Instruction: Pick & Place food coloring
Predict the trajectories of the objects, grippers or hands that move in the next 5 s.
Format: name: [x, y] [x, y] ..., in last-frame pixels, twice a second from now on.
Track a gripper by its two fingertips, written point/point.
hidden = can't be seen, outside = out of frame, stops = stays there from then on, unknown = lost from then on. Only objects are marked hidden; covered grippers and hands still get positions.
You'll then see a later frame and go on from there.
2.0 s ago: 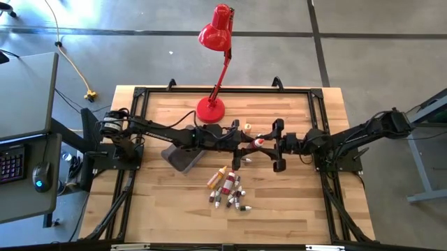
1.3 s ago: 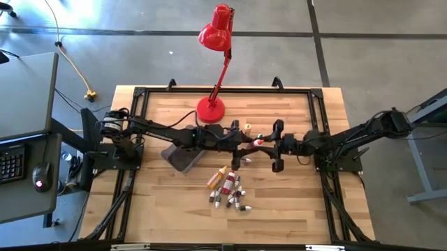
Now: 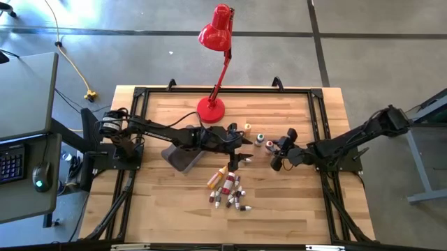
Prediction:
robot's left gripper: [253, 145]/[253, 156] [253, 144]/[253, 155] [252, 145]/[252, 156] [243, 152]/[244, 162] [223, 167]/[226, 175] [219, 166]/[224, 174] [218, 168]/[222, 175] [218, 170]/[221, 174] [228, 166]/[229, 170] [224, 164]/[226, 168] [227, 168]/[228, 174]
robot's right gripper: [266, 146]/[268, 142] [268, 146]/[270, 141] [267, 148]/[270, 141] [264, 147]/[268, 138] [257, 147]/[261, 137] [256, 158]/[258, 147] [256, 159]/[258, 148] stops

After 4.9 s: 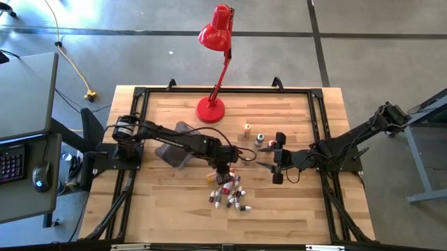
yellow food coloring bottle: [219, 174] [219, 174] [218, 173] [216, 172] [215, 171] [215, 168] [217, 160] [215, 154] [212, 147] [217, 143] [230, 140]
robot's left gripper: [227, 167]/[228, 172] [222, 164]/[225, 173] [222, 165]/[225, 174] [220, 165]/[223, 174] [220, 166]/[222, 172] [221, 164]/[222, 169] [231, 152]/[233, 157] [222, 131]/[224, 136] [215, 135]/[217, 141] [226, 138]/[228, 143] [237, 135]/[239, 139]

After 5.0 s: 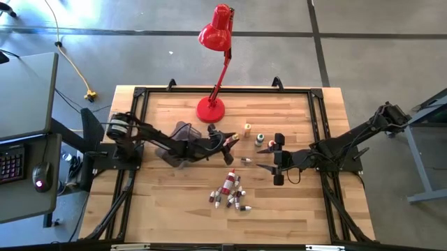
yellow food coloring bottle: [230, 140] [230, 140] [229, 142] [231, 145] [237, 155] [242, 163] [246, 165] [250, 166] [258, 165] [272, 161] [276, 155]
robot's left gripper: [237, 135]/[239, 139] [235, 136]/[238, 139] [234, 137]/[237, 141] [233, 138]/[237, 142] [240, 147]/[243, 153] [249, 158]/[250, 164] [252, 159]/[253, 165] [252, 159]/[253, 166] [251, 160]/[252, 166] [250, 151]/[252, 158] [244, 146]/[246, 152]
robot's right gripper: [256, 164]/[257, 153] [257, 165]/[257, 154] [257, 166]/[257, 154] [255, 164]/[256, 153] [246, 163]/[248, 153] [243, 168]/[244, 158] [243, 168]/[244, 160] [246, 170]/[247, 164] [256, 171]/[258, 166] [269, 161]/[272, 156] [271, 154]/[274, 150]

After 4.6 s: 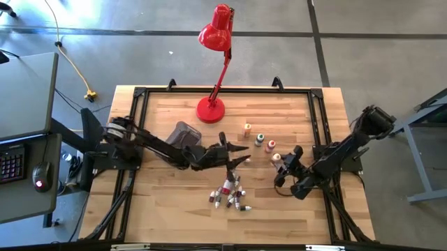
robot's left gripper: [249, 149]/[251, 156] [244, 145]/[246, 152] [244, 145]/[246, 152] [244, 145]/[246, 152] [238, 148]/[240, 155] [222, 162]/[224, 166] [216, 169]/[218, 173] [198, 166]/[200, 171] stops
robot's right gripper: [270, 159]/[273, 155] [270, 155]/[273, 150] [268, 155]/[271, 151] [266, 162]/[270, 153] [265, 162]/[268, 152] [264, 159]/[267, 147] [250, 190]/[245, 178] [236, 184]/[229, 175] [235, 177]/[227, 169] [236, 179]/[228, 172] [234, 179]/[229, 175]

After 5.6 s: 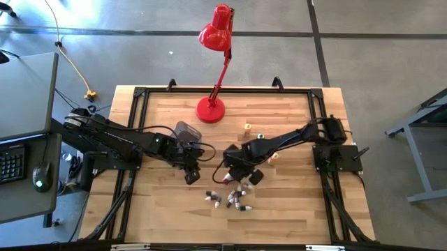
dark red food coloring bottle: [233, 174] [256, 176] hidden hidden [291, 185] stops
robot's left gripper: [198, 164]/[200, 169] [200, 160]/[202, 166] [203, 161]/[206, 166] [205, 160]/[207, 166] [206, 160]/[208, 166] [206, 158]/[208, 163] [206, 157]/[208, 163] [206, 157]/[208, 162] [207, 155]/[210, 161] stops
robot's right gripper: [240, 172]/[236, 168] [265, 170]/[261, 167] [294, 177]/[290, 172] [298, 178]/[296, 173] [300, 185]/[300, 180] [301, 191]/[302, 185] [301, 192]/[303, 185] [302, 188]/[304, 182] [274, 158]/[276, 151] [260, 148]/[264, 139] [270, 157]/[275, 149]

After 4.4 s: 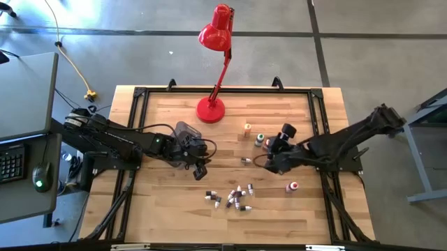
yellow food coloring bottle: hidden [272, 159] [272, 159] [272, 158] [243, 159] [202, 140] hidden hidden hidden [207, 137] [207, 138]
gray plastic container: [178, 145] [178, 145] [178, 145] [178, 145] [178, 145] [178, 145] [178, 145] [182, 144] [186, 144] [190, 143] [190, 143]
robot's left gripper: [209, 155]/[212, 160] [209, 154]/[212, 160] [209, 154]/[212, 159] [209, 154]/[212, 159] [207, 146]/[209, 152] [179, 125]/[182, 130] [167, 127]/[171, 132] stops
robot's right gripper: [262, 147]/[266, 139] [270, 155]/[275, 146] [272, 161]/[275, 153] [270, 160]/[272, 155] [244, 160]/[245, 155] [203, 141]/[204, 136] [195, 136]/[195, 131] [206, 140]/[206, 135] [206, 140]/[206, 133] [206, 136]/[205, 126] [242, 132]/[242, 122]

